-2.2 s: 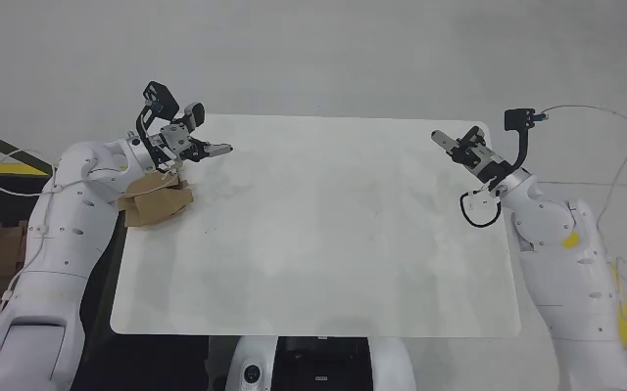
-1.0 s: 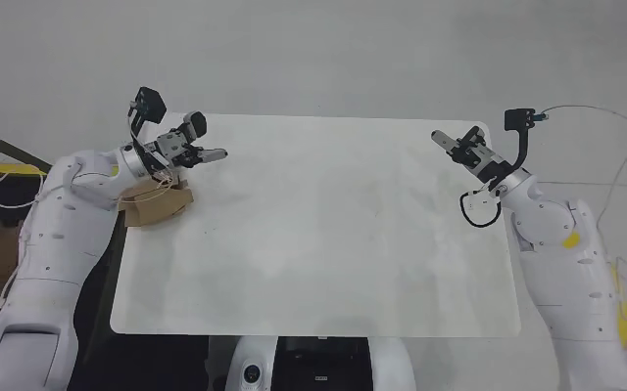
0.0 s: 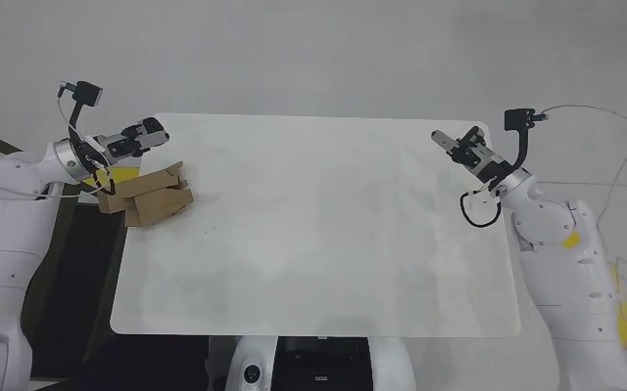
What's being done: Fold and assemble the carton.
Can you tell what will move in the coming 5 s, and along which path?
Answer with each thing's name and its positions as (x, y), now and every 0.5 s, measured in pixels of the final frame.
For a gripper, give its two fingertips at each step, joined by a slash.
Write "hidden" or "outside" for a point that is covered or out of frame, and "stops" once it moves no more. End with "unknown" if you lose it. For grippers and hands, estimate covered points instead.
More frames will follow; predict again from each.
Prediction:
brown cardboard carton: (147, 195) (147, 195) (147, 195) (147, 195) (147, 195) (147, 195) (147, 191) (146, 182) (144, 161) (160, 132) (213, 127)
robot's left gripper: (163, 128)/(167, 136) (163, 129)/(167, 135) (120, 148)/(119, 138) (92, 165)/(104, 155) (80, 187)/(107, 176) (74, 203)/(112, 188) (84, 205)/(116, 191) (103, 192)/(104, 191) (90, 153)/(90, 153) (105, 111)/(105, 111) (168, 100)/(168, 100)

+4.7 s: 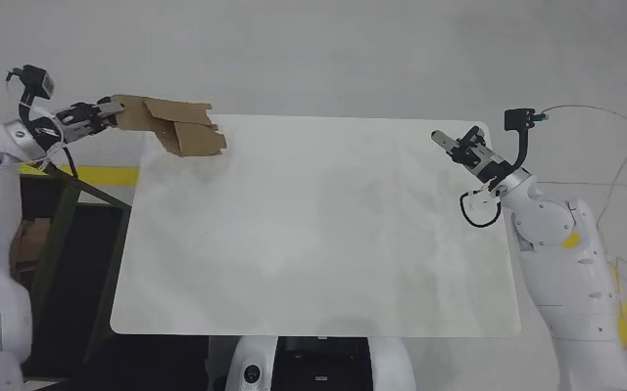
brown cardboard carton: (173, 123) (240, 129) (292, 145) (313, 160) (327, 169) (331, 173) (340, 181) (349, 189) (352, 190) (348, 185) (354, 175)
robot's left gripper: (124, 105)/(124, 105) (202, 102)/(202, 102) (263, 115)/(263, 115) (302, 136)/(302, 136) (303, 137)/(303, 137) (303, 137)/(303, 137) (315, 145)/(315, 145) (336, 150)/(336, 150) (338, 146)/(338, 146) (326, 140)/(327, 139) (297, 113)/(290, 89)
robot's right gripper: (432, 135)/(461, 131) (432, 135)/(461, 131) (432, 135)/(461, 131) (432, 135)/(461, 131) (432, 135)/(461, 131) (432, 135)/(461, 131) (410, 172)/(425, 161) (390, 199)/(391, 184) (379, 205)/(377, 193) (376, 197)/(376, 197) (379, 194)/(379, 194)

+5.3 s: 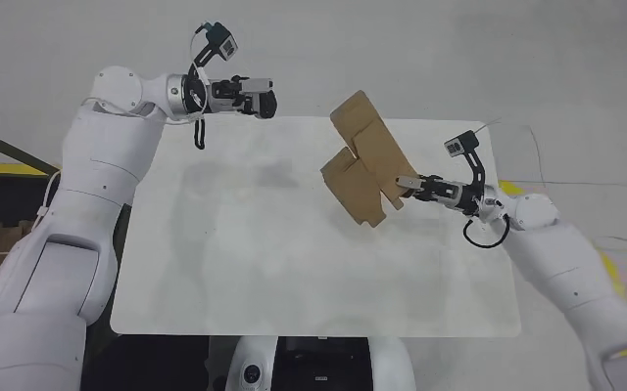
brown cardboard carton: (365, 162) (366, 151) (364, 146) (361, 136) (355, 134) (351, 132) (346, 129) (344, 141) (343, 173) (342, 205) (342, 222)
robot's left gripper: (277, 105)/(271, 84) (277, 129)/(287, 124) (277, 129)/(287, 124) (295, 135)/(305, 123) (316, 157)/(332, 146) (332, 148)/(344, 138) (337, 129)/(338, 129) (319, 151)/(319, 151) (326, 195)/(326, 195) (328, 210)/(328, 210) (329, 215)/(329, 215)
robot's right gripper: (396, 179)/(395, 179) (394, 170)/(394, 170) (393, 170)/(393, 170) (386, 156)/(386, 156) (381, 154)/(380, 154) (380, 155)/(380, 155) (395, 141)/(381, 176) (427, 155)/(400, 187) (402, 182)/(384, 208) (400, 189)/(378, 211) (378, 198)/(370, 207)

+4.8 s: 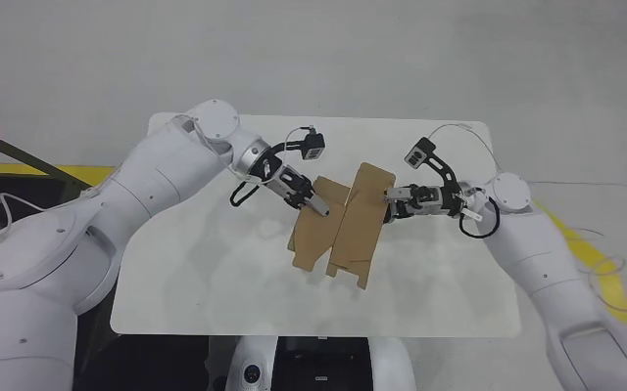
brown cardboard carton: (342, 224) (343, 219) (354, 192) (365, 145) (369, 137) (372, 136) (374, 132) (362, 158) (352, 180) (351, 183) (357, 182)
robot's left gripper: (328, 215)/(329, 215) (329, 213)/(329, 213) (315, 158)/(309, 122) (320, 144)/(315, 104) (329, 145)/(328, 102) (340, 134)/(343, 118) (342, 123)/(342, 123) (324, 134)/(325, 134) (327, 160)/(327, 160) (325, 163)/(325, 163) (332, 163)/(332, 162)
robot's right gripper: (389, 192)/(372, 210) (374, 202)/(374, 202) (389, 175)/(388, 176) (399, 145)/(398, 145) (401, 144)/(400, 144) (403, 144)/(402, 144) (406, 140)/(402, 146) (452, 138)/(418, 167) (413, 187)/(398, 199) (421, 189)/(396, 200) (408, 192)/(389, 200)

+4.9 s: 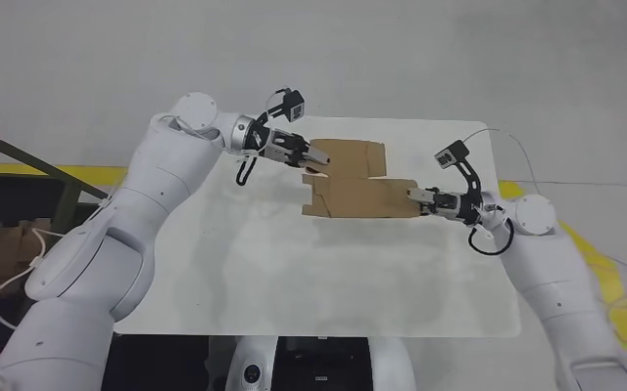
robot's left gripper: (330, 162)/(330, 162) (332, 164)/(332, 164) (331, 164)/(331, 164) (334, 165)/(334, 165) (334, 165)/(334, 165) (325, 166)/(333, 142) (320, 164)/(323, 134) (320, 162)/(323, 133) (318, 156)/(323, 128) (321, 158)/(330, 135) (321, 157)/(334, 138)
robot's right gripper: (411, 193)/(390, 201) (398, 194)/(384, 201) (389, 196)/(380, 200) (384, 197)/(379, 200) (380, 199)/(379, 199) (381, 196)/(381, 197) (384, 191)/(383, 191) (379, 194)/(379, 194) (376, 200)/(376, 200) stops

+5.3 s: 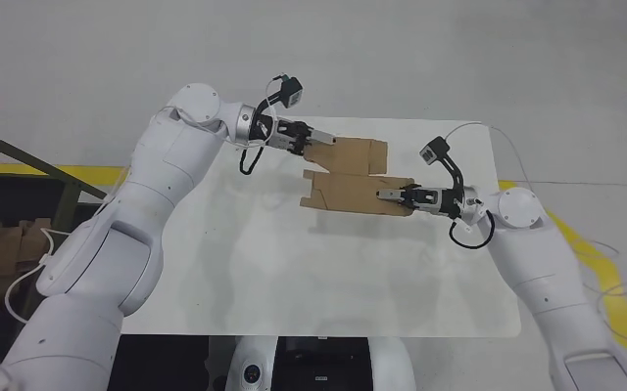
brown cardboard carton: (355, 179) (356, 177) (356, 176) (355, 175) (355, 175) (350, 169) (347, 171) (345, 174) stops
robot's left gripper: (325, 153)/(335, 140) (324, 150)/(333, 142) (328, 149)/(335, 143) (330, 149)/(335, 144) (331, 147)/(333, 146) (331, 141)/(331, 140) (327, 142)/(327, 142) (333, 151)/(333, 151) (338, 152)/(339, 152) stops
robot's right gripper: (376, 193)/(376, 193) (377, 192)/(377, 192) (377, 191)/(377, 191) (375, 190)/(375, 190) (375, 190)/(375, 190) (390, 178)/(384, 188) (415, 172)/(400, 183) (403, 174)/(382, 184) (396, 174)/(370, 184) (385, 171)/(363, 182) (384, 165)/(361, 178)

